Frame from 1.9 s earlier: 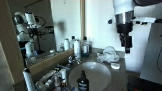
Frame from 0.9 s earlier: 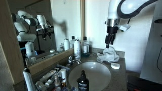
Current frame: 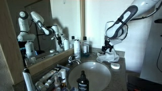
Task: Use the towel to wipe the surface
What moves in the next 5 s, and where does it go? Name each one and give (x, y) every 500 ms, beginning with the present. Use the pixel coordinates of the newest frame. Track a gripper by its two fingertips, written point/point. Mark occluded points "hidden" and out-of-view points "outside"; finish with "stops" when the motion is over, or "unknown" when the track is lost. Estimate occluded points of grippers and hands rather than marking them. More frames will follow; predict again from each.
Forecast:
white towel: (108, 56) (108, 57) (109, 58) (109, 57) (111, 55) (110, 57) (119, 73) (121, 81) (120, 82) (118, 80) (118, 77)
small white case: (115, 66) (115, 66) (115, 66) (115, 66) (115, 66) (115, 66) hidden hidden hidden (137, 88) (141, 90)
gripper: (110, 52)/(104, 54) (111, 57)/(106, 58) (110, 58)/(108, 58) (111, 57)/(110, 57) (112, 50)/(111, 50) (111, 50)/(110, 51) (123, 70)/(122, 70) (130, 85)/(129, 86) outside (120, 84)/(119, 85) (121, 78)/(120, 78)

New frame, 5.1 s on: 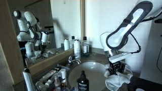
white towel: (118, 76) (119, 82) (118, 82) (118, 79) (118, 78) (116, 82) (116, 82) (116, 75) (116, 74) (115, 81) (114, 82)
gripper: (121, 78)/(120, 79) (116, 90)/(115, 90) outside (123, 80)/(122, 80) (122, 77)/(120, 78) (113, 89)/(111, 89) (114, 88)/(113, 89) (117, 74)/(116, 75) (120, 74)/(118, 74) (118, 83)/(116, 84) (115, 90)/(114, 90)

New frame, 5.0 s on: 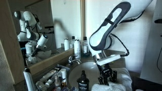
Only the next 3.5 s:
white towel: (114, 82) (116, 81) (115, 70) (114, 59) (112, 54) (110, 52) (110, 55) (110, 55)
gripper: (115, 90)/(114, 90) (121, 76)/(120, 77) (116, 61)/(116, 62) (114, 48)/(113, 49) (110, 41)/(109, 42) (111, 41)/(109, 42) (114, 45)/(107, 45) (107, 43)/(99, 42)

